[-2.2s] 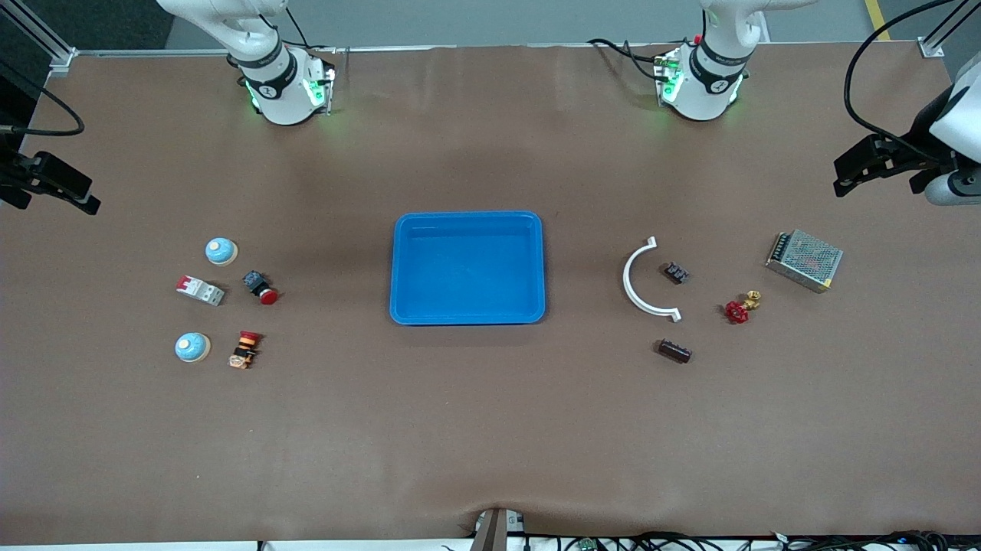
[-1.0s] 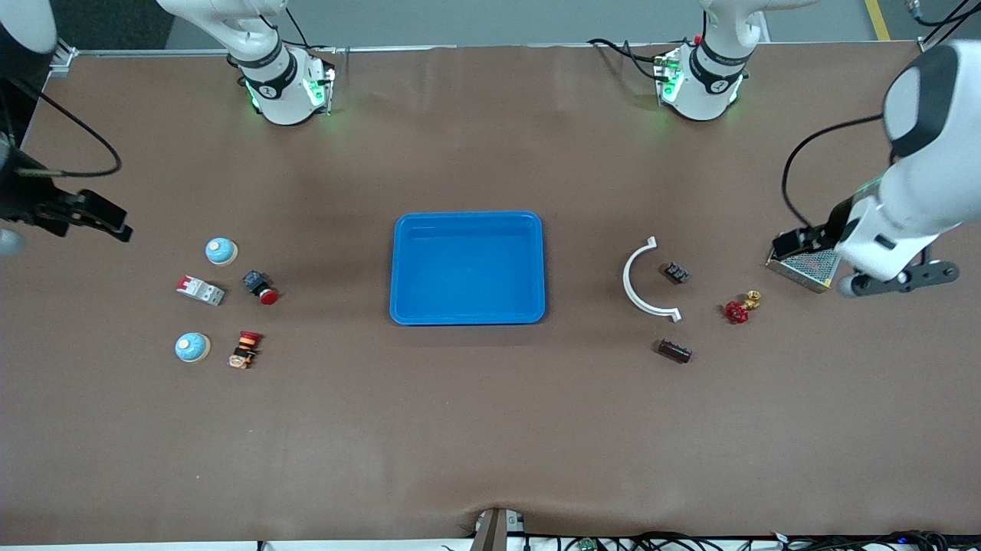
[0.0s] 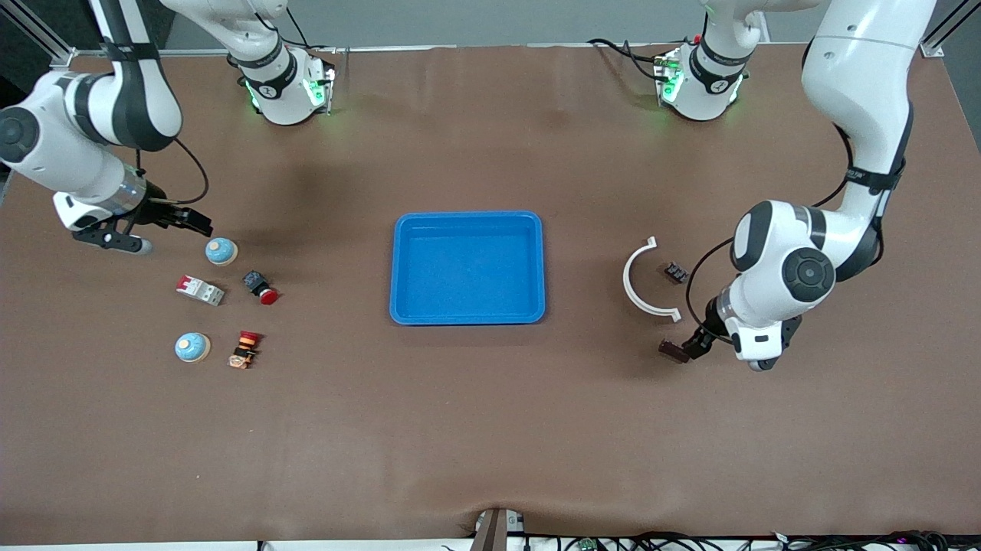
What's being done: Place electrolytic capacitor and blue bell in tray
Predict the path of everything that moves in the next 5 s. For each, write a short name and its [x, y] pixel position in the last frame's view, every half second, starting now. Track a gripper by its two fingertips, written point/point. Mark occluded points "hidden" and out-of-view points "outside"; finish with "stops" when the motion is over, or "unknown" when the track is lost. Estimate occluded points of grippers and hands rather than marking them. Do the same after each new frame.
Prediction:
blue bell: [221, 251] [221, 251] [221, 251] [221, 251] [221, 251] [229, 236] [239, 215] [264, 201] [325, 203] [385, 213] [415, 229]
dark cylindrical capacitor: [674, 352] [674, 352] [674, 352] [666, 351] [613, 335] hidden hidden hidden hidden [517, 251] [517, 251]
robot's left gripper: [689, 346]/[711, 313] [674, 359]/[691, 328] [673, 359]/[682, 342] [669, 360]/[674, 350] [613, 347]/[620, 336] [550, 303]/[556, 291] [512, 260]/[518, 249] [514, 253]/[519, 242] [513, 275]/[529, 243] [602, 283]/[629, 247] [669, 278]/[700, 248]
robot's right gripper: [168, 225]/[208, 232] [176, 226]/[215, 233] [180, 239]/[217, 244] [193, 239]/[228, 245] [203, 245]/[238, 250] [212, 246]/[236, 250] [231, 212]/[254, 220] [250, 188]/[271, 199] [317, 191]/[338, 206] [388, 202]/[406, 218] [415, 215]/[431, 232]

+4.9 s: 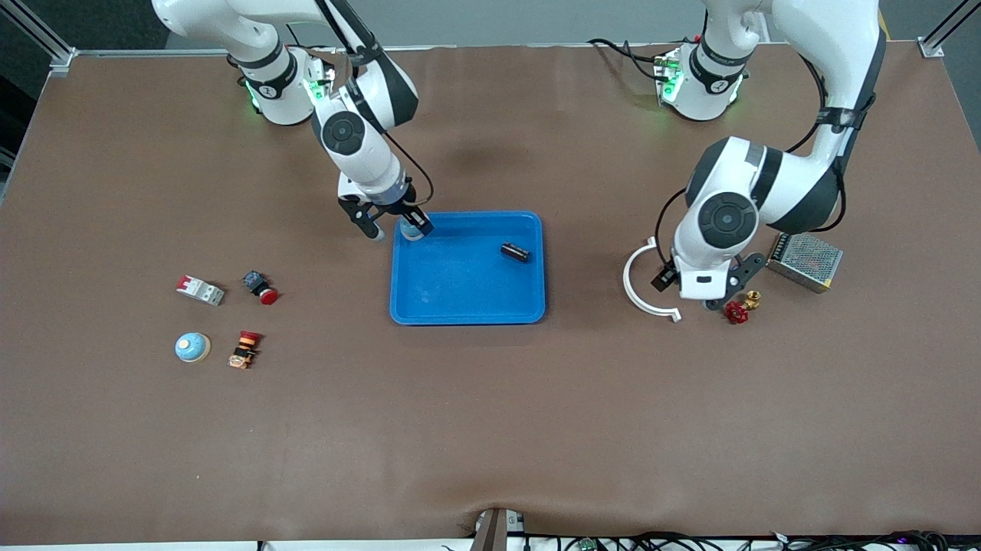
blue bell: [412, 227] [429, 239] [432, 246] stops
small black capacitor: [676, 272] [676, 272] [676, 272] [676, 272] [648, 279] [596, 284] [539, 286] [515, 288] stops
robot's left gripper: [664, 279]/[695, 247] [685, 279]/[710, 255] [680, 281]/[701, 260] [678, 282]/[687, 273] [650, 292]/[658, 281] [596, 296]/[603, 283] [538, 298]/[545, 285] [514, 296]/[522, 284] [516, 299]/[525, 284] [529, 329]/[552, 294] [619, 337]/[652, 302]
robot's right gripper: [410, 213]/[427, 230] [427, 225]/[443, 242] [431, 234]/[446, 252] [431, 234]/[448, 255] [424, 226]/[447, 256] [345, 241]/[384, 260] [242, 273]/[288, 284] [176, 303]/[223, 308] [144, 325]/[189, 328] [156, 342]/[199, 345] [161, 353]/[203, 357]

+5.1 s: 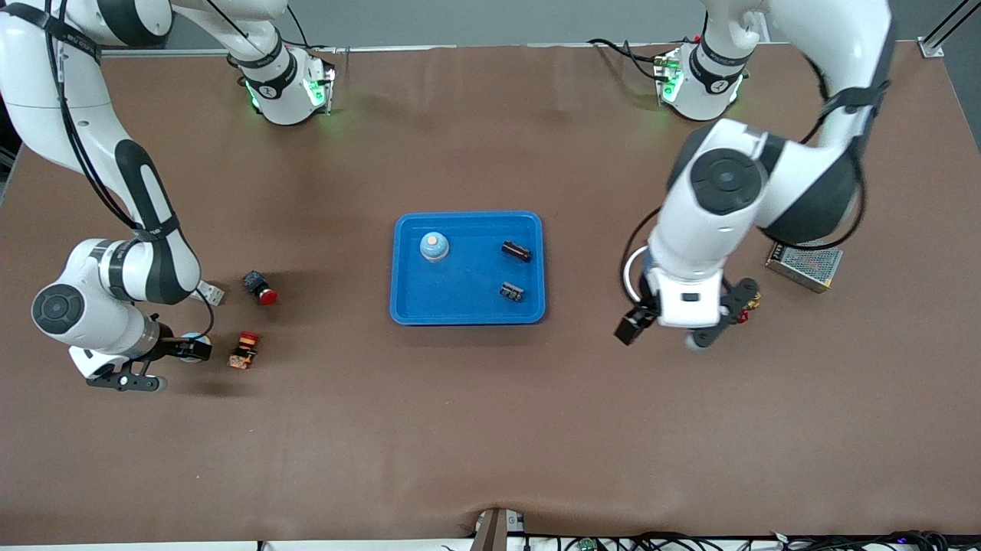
blue bell: [192, 347] [192, 347] [192, 347] [196, 345] [229, 330] [298, 330] [393, 314] [429, 287] [440, 276] [431, 282] [429, 283]
robot's left gripper: [630, 338]/[664, 303] [729, 328]/[776, 298] [777, 282]/[835, 258] [842, 216]/[910, 200] [849, 192]/[918, 184] [842, 191]/[912, 184] [839, 192]/[908, 185] [838, 194]/[907, 188] stops
robot's right gripper: [162, 353]/[204, 356] [171, 351]/[211, 355] [170, 348]/[210, 352] [185, 344]/[212, 347] [216, 329]/[238, 338] [285, 328]/[304, 344] [386, 309]/[403, 329] [421, 277]/[438, 296] [431, 266]/[448, 284] [422, 272]/[439, 291] [421, 274]/[439, 292]

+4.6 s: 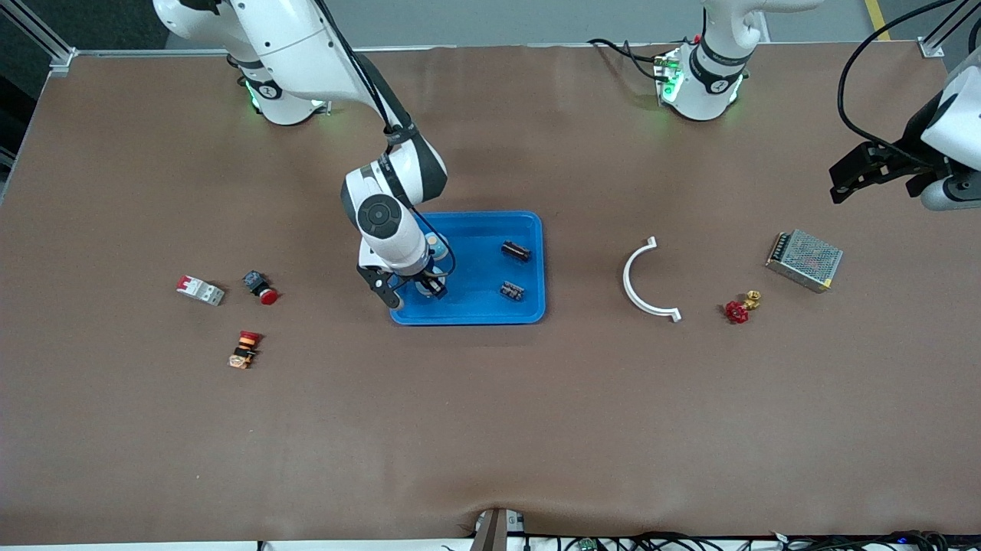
robot's right gripper: [421, 273]/[438, 291] [421, 274]/[438, 293] [414, 269]/[439, 296] [378, 258]/[408, 287] [266, 282]/[306, 303] [193, 290]/[241, 306] [112, 285]/[164, 294] [73, 275]/[124, 282] [39, 231]/[95, 239] [30, 192]/[89, 201] [48, 179]/[107, 190]

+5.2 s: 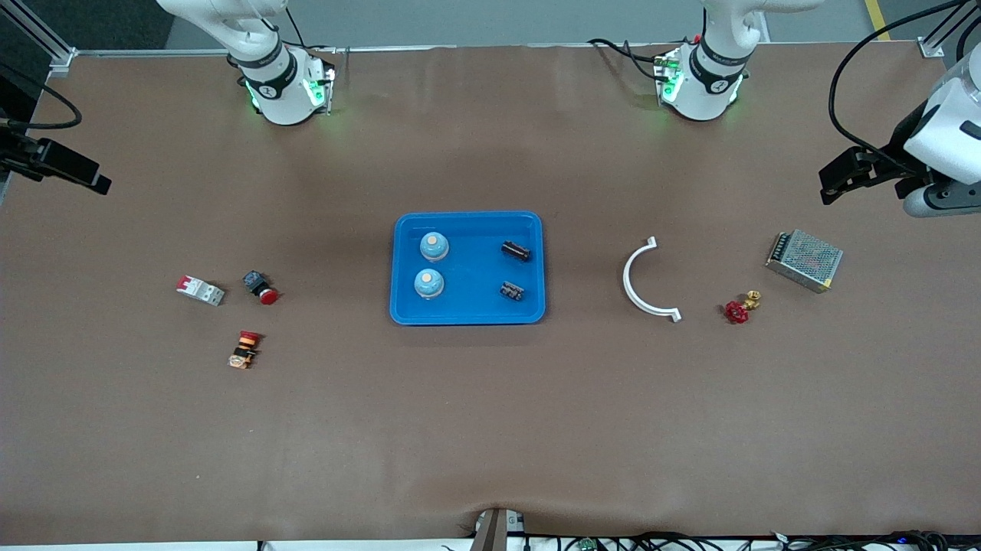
robot's left gripper: [826, 199]/[895, 193] [829, 198]/[897, 192] [827, 196]/[895, 191] [827, 193]/[895, 188] [826, 191]/[894, 186] [827, 190]/[895, 185] [826, 190]/[894, 185] [826, 190]/[894, 185] [816, 188]/[884, 184] [814, 185]/[882, 181] [805, 181]/[874, 180]
robot's right gripper: [48, 176]/[108, 188] [49, 176]/[109, 188] [31, 168]/[92, 181] [44, 165]/[103, 177] [63, 192]/[123, 200] [113, 205]/[175, 205] [114, 208]/[177, 206] [114, 208]/[176, 206] [98, 209]/[161, 209] [84, 210]/[145, 212] [72, 209]/[133, 213]

